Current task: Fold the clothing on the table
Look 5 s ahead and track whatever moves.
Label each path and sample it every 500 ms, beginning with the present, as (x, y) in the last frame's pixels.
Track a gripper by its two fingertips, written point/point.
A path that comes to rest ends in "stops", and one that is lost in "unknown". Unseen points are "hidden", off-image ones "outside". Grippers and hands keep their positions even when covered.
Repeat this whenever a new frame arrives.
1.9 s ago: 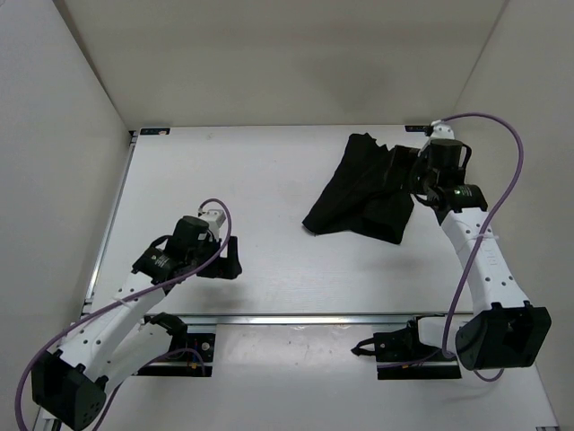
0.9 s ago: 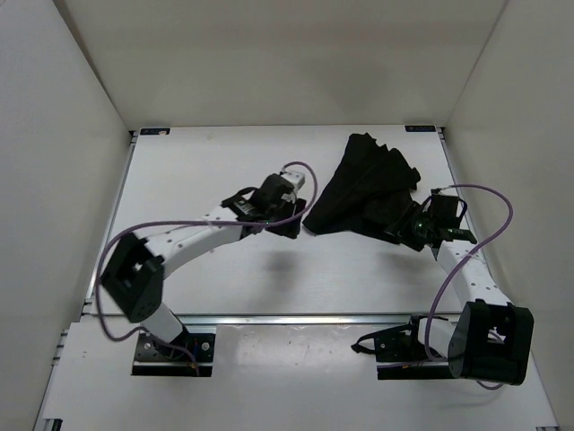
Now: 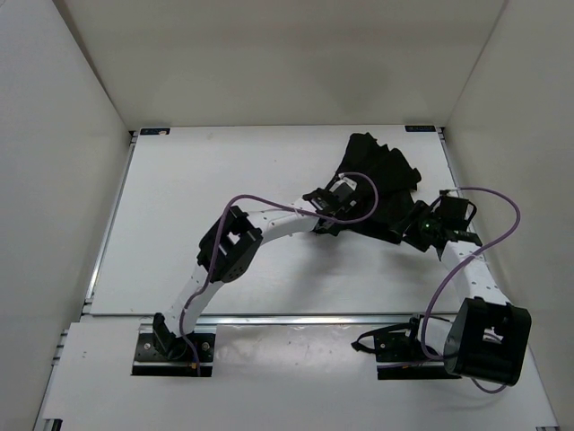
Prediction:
black pleated skirt: (365, 192) (368, 191) (317, 190) (257, 219) (255, 220) (255, 218) (277, 208) (289, 172) (286, 145) (294, 216) (296, 228)
robot's left gripper: (313, 215)/(332, 225) (324, 216)/(326, 218) (281, 167)/(283, 166) (227, 241)/(229, 240) (224, 248)/(226, 246) (222, 236)/(224, 234) (217, 169)/(219, 167) (233, 124)/(233, 121) (238, 141)/(238, 138) (235, 262)/(243, 253) (228, 283)/(241, 276)
robot's right gripper: (392, 228)/(402, 236) (395, 233)/(404, 240) (387, 240)/(399, 250) (326, 259)/(335, 264) (258, 271)/(269, 275) (263, 264)/(263, 264) (354, 177)/(354, 177) (355, 129)/(355, 129) (360, 139)/(360, 139) (345, 253)/(352, 259) (349, 279)/(359, 285)

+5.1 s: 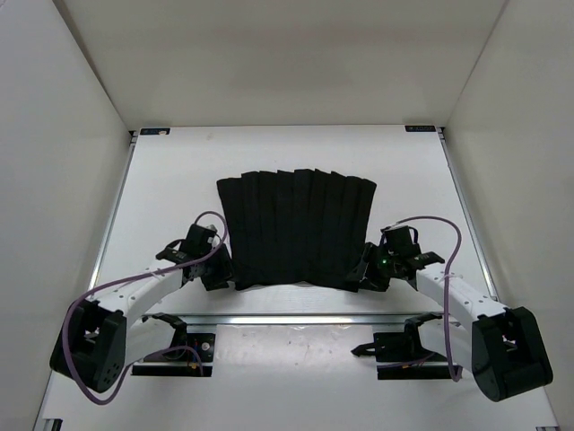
black pleated skirt: (296, 228) (296, 222) (301, 225) (306, 228) (313, 216) (314, 215) (320, 211) (319, 223) (297, 228) (291, 229) (286, 229)
robot's left gripper: (228, 285)/(242, 278) (236, 270)/(236, 270) (236, 291)/(237, 291) (237, 238)/(239, 237) (239, 189)/(246, 177) (232, 224)/(247, 215) (251, 223)/(251, 223) (264, 256)/(264, 256) (268, 254)/(268, 254) (266, 255)/(266, 255) (263, 256)/(263, 256)
robot's right gripper: (348, 280)/(358, 285) (355, 275)/(355, 275) (357, 294)/(357, 294) (362, 240)/(362, 240) (377, 204)/(384, 211) (365, 248)/(372, 259) (373, 248)/(373, 248) (396, 228)/(396, 228) (296, 212)/(296, 212) (274, 238)/(274, 238) (263, 243)/(263, 243)

